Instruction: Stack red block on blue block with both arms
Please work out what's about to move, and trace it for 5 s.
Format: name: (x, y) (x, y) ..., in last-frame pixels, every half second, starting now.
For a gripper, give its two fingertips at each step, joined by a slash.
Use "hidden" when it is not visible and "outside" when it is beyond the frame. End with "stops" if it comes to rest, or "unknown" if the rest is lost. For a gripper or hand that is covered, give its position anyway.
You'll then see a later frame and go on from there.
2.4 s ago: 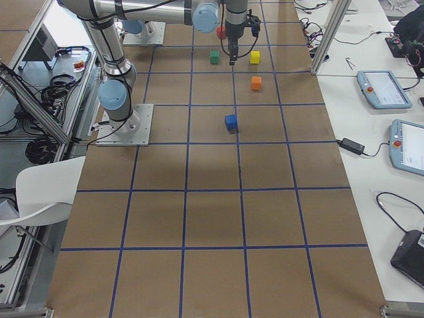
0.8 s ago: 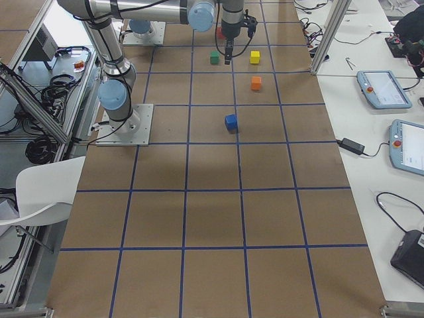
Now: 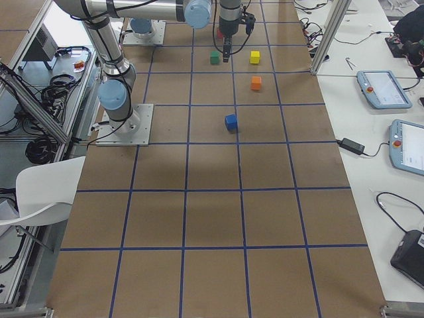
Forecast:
red block: (221, 32) hidden hidden (235, 43) (234, 51) (234, 60) (233, 68) stops
right gripper: (225, 62)/(226, 56) (223, 63)/(224, 57) (223, 64)/(223, 57) (223, 64)/(223, 57) (223, 65)/(223, 59) (222, 67)/(223, 60) (222, 68)/(223, 62) (223, 70)/(224, 63) (224, 71)/(225, 64) (230, 71)/(231, 64) (236, 70)/(236, 64)
left gripper: (223, 34)/(223, 30) (224, 31)/(224, 27) (231, 37)/(231, 33) (237, 44)/(237, 40) (238, 51)/(237, 46) (238, 58)/(238, 53) (239, 63)/(238, 57) (235, 51)/(235, 46) (232, 41)/(232, 36) outside outside

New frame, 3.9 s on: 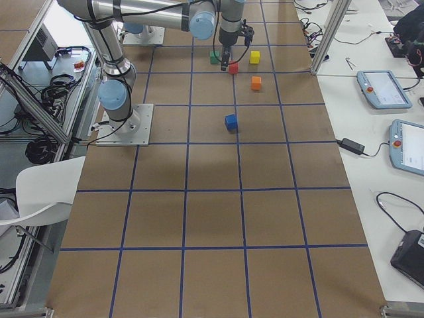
red block: (233, 68) (233, 68) (233, 68) (233, 68) (233, 68) (233, 68) (233, 68) (233, 68) (235, 75) (237, 83) (238, 91)
right gripper: (223, 71)/(225, 64) (229, 71)/(230, 64) (235, 70)/(235, 64) (241, 70)/(241, 64) (239, 71)/(238, 64) (236, 71)/(235, 64) (236, 71)/(235, 65) (236, 70)/(235, 66) (238, 78)/(237, 73) (240, 86)/(239, 81) (242, 94)/(242, 88)

